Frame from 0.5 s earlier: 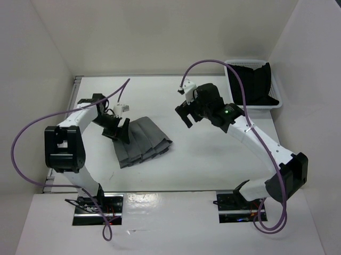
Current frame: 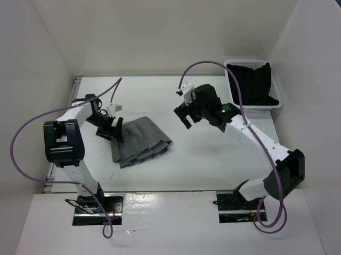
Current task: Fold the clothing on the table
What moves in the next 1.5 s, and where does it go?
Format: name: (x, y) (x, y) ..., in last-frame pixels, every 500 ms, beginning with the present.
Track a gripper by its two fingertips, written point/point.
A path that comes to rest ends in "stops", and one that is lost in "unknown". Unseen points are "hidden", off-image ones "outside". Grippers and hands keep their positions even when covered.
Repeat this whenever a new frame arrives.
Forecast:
robot's left gripper: (111, 139)/(123, 141) (83, 108)/(103, 111) (78, 132)/(97, 130) (76, 129)/(96, 127)
robot's right gripper: (182, 120)/(195, 107) (219, 106)/(239, 101) (242, 114)/(264, 116) (249, 114)/(270, 117)

